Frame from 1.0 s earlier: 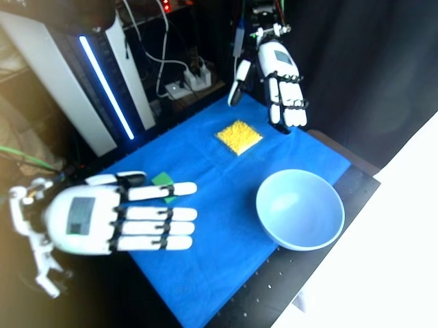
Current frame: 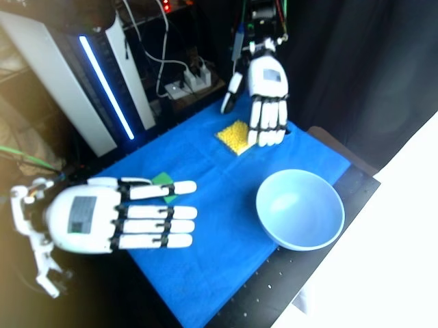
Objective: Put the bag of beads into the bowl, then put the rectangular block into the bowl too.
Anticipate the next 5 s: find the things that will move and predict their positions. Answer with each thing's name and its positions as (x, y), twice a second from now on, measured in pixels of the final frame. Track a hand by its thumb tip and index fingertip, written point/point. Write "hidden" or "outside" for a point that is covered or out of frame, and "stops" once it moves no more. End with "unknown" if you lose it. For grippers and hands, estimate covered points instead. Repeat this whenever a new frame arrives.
bag of yellow beads: (239, 137) (252, 129) (265, 120) (276, 133) (284, 178) (290, 215) stops
green rectangular block: (166, 187) (166, 187) (166, 187) (166, 187) (166, 187) (166, 187) (166, 187) hidden hidden hidden (209, 182)
left hand: (150, 182)/(196, 186) (151, 182)/(196, 185) (152, 181)/(197, 183) (152, 181)/(196, 182) (150, 180)/(195, 181) (150, 177)/(194, 175) (155, 169)/(195, 160) (163, 174)/(195, 170) (164, 180)/(192, 187) (163, 183)/(185, 192) (192, 177)/(214, 182)
right hand: (224, 113)/(251, 144) (239, 110)/(261, 138) (254, 106)/(271, 132) (266, 115)/(287, 142) (272, 140)/(314, 176) (273, 149)/(329, 187) (252, 108)/(298, 130) (235, 102)/(276, 124) (233, 106)/(271, 130) (230, 107)/(266, 133) (229, 108)/(265, 134)

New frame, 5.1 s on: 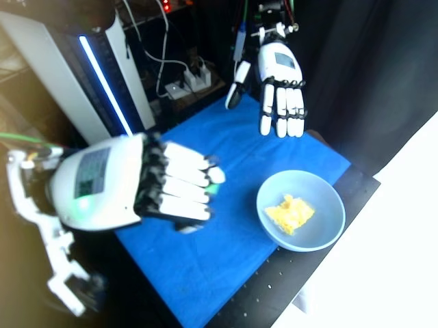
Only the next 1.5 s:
left hand: (200, 175)/(222, 179) (291, 174)/(314, 180) (283, 164)/(324, 157) (250, 152)/(314, 128)
right hand: (229, 108)/(265, 135) (229, 110)/(265, 134) (227, 105)/(268, 125) (226, 100)/(272, 114)

